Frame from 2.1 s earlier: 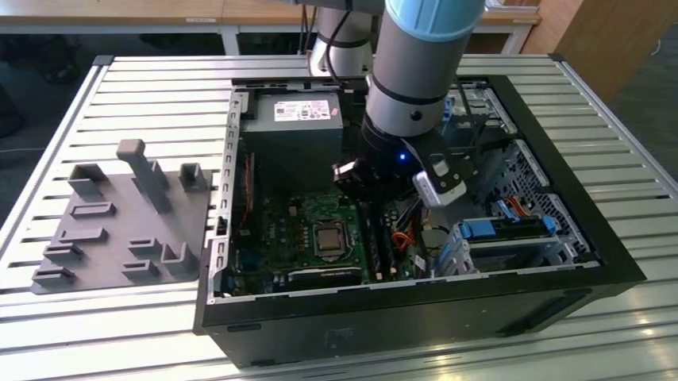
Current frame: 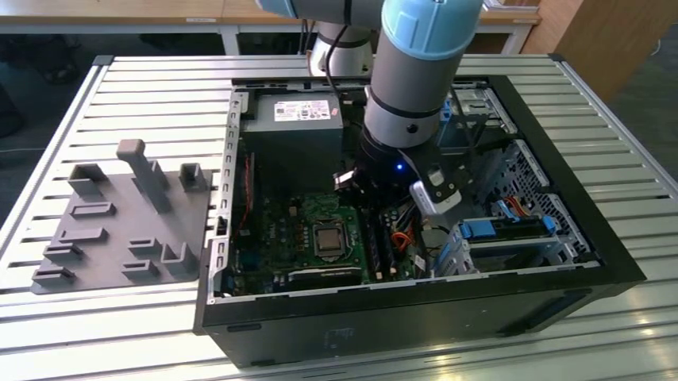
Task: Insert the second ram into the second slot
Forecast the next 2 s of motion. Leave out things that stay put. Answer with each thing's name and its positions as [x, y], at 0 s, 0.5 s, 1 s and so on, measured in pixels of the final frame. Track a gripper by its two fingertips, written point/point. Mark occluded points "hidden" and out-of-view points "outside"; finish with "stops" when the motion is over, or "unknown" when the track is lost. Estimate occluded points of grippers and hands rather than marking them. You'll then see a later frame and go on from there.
gripper: [374, 229]/[374, 229] [374, 230]/[374, 230] [375, 223]/[375, 223] [376, 218]/[376, 218] [377, 214]/[376, 214]

